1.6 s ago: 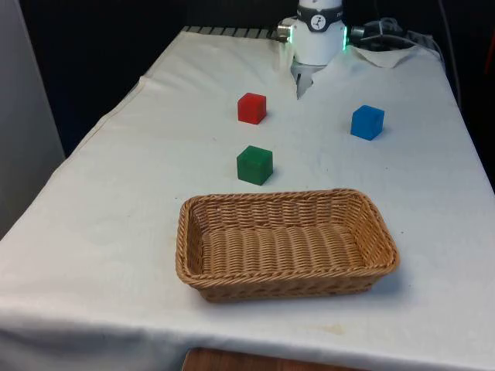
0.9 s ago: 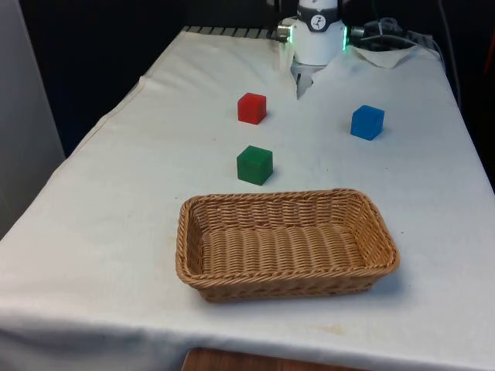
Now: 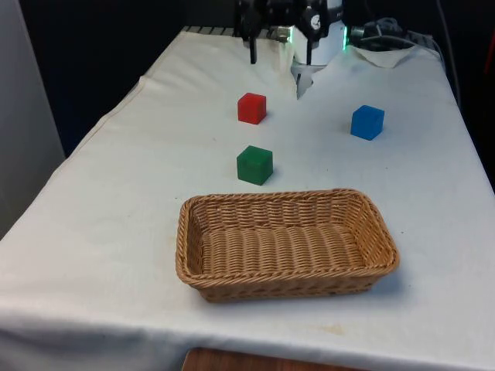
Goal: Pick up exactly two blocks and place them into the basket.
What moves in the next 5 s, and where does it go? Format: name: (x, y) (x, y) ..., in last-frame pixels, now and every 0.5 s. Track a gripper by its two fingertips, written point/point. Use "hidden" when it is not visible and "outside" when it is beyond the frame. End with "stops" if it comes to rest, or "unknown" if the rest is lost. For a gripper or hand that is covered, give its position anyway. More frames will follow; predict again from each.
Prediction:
green block: (254, 165) (254, 165) (254, 165) (254, 165) (254, 165) (254, 165) (254, 165) (254, 165) (252, 158) (247, 153) (256, 157)
gripper: (254, 63)/(309, 64) (242, 97)/(295, 100) (230, 130)/(282, 135) (229, 143)/(280, 149) (230, 157)/(279, 162) (232, 166)/(280, 172) (233, 168)/(276, 174) (236, 170)/(271, 174) (234, 165)/(267, 169) (228, 162)/(264, 165) (235, 166)/(274, 169)

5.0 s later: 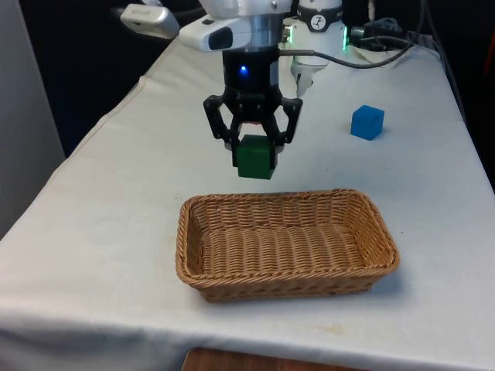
green block: (256, 157) (283, 175) (310, 193) (322, 215) (333, 237) stops
gripper: (235, 166)/(274, 169) (262, 185)/(302, 187) (289, 204)/(330, 206) (294, 222)/(347, 223) (299, 240)/(364, 241) (298, 232)/(366, 232) (301, 200)/(372, 198) (303, 167)/(376, 163) (303, 151)/(377, 148) (303, 146)/(377, 144) (303, 143)/(378, 143)

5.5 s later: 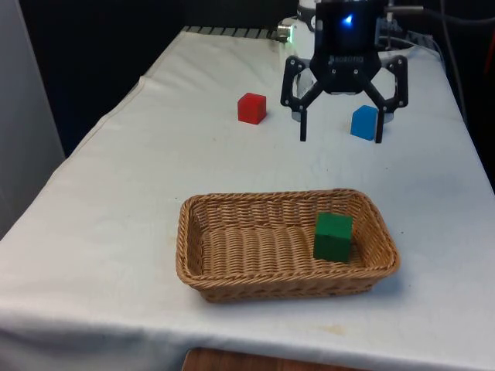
gripper: (303, 141)/(378, 142) (301, 139)/(377, 141) (302, 129)/(379, 131) (306, 128)/(383, 130) (304, 132)/(379, 134) (299, 145)/(368, 149) (295, 161)/(360, 165) (294, 159)/(357, 164) (302, 153)/(366, 155) (307, 148)/(370, 148) (319, 148)/(380, 149)

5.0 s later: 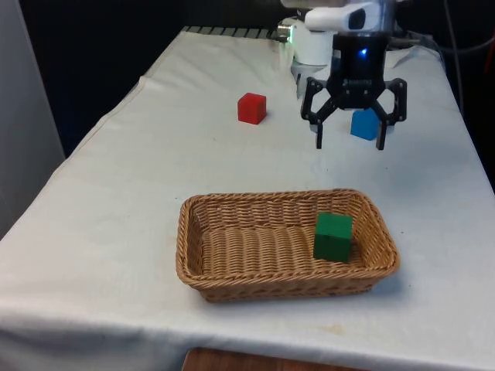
gripper: (319, 148)/(380, 149) (312, 146)/(370, 147) (305, 143)/(361, 146) (299, 141)/(351, 144) (290, 128)/(342, 131) (289, 117)/(342, 118) (296, 106)/(348, 103) (307, 98)/(359, 93) (308, 93)/(359, 86) (294, 91)/(343, 84) (283, 88)/(330, 82)

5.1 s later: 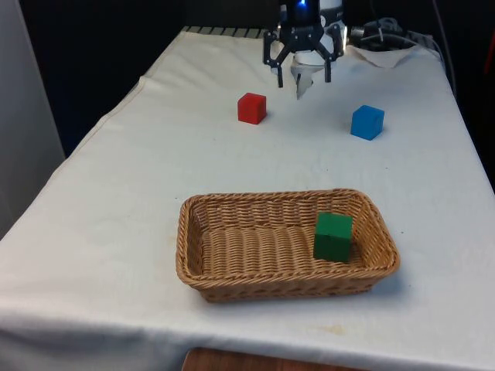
gripper: (281, 87)/(328, 82) (275, 90)/(323, 87) (265, 93)/(312, 93) (247, 92)/(294, 94) (234, 92)/(279, 96) (223, 93)/(266, 99) (224, 94)/(266, 99) (224, 95)/(264, 98) (224, 94)/(263, 96) (227, 95)/(265, 95) (232, 96)/(270, 96)

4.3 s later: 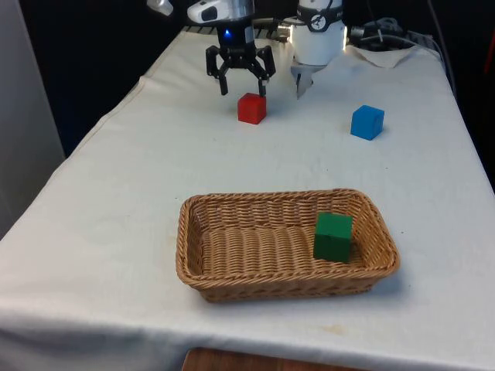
red block: (251, 108) (251, 108) (251, 108) (252, 108) (252, 108) (252, 108) (253, 109) (253, 110) (252, 109) (249, 105) (243, 102)
gripper: (224, 94)/(263, 95) (230, 95)/(268, 96) (236, 96)/(273, 96) (238, 99)/(273, 101) (240, 102)/(273, 106) (242, 105)/(272, 112) (244, 107)/(269, 114) (244, 107)/(267, 114) (241, 107)/(266, 114) (237, 104)/(264, 110) (229, 102)/(258, 107)

